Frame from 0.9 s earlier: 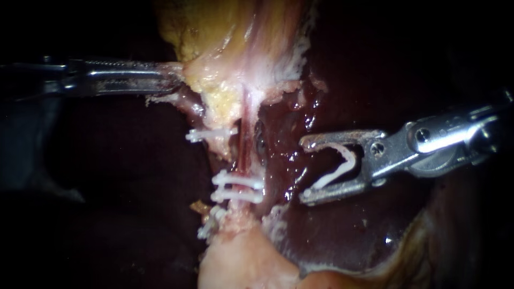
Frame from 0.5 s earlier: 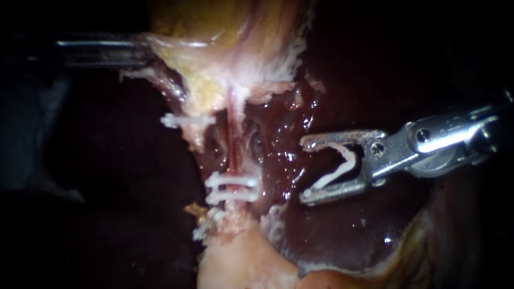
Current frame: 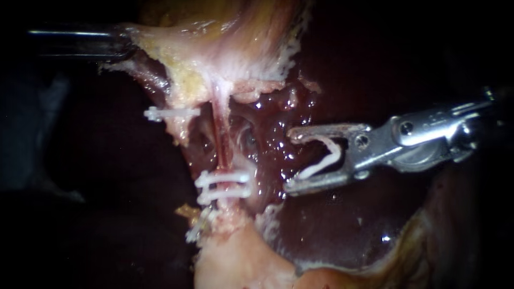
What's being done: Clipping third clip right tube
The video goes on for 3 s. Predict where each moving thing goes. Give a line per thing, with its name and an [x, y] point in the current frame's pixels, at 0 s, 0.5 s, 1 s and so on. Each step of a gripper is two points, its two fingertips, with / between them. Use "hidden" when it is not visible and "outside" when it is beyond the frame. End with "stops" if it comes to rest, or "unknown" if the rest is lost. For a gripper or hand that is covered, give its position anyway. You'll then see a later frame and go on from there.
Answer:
white surgical clip: [321, 155] [255, 140] [226, 135] [224, 136] [219, 136] [219, 134] [216, 130]
right gripper: [289, 134]/[285, 189] [228, 123]/[218, 169] [197, 121]/[185, 161] [192, 123]/[182, 165] [181, 120]/[176, 167] [178, 120]/[177, 159] [174, 129]/[173, 146]

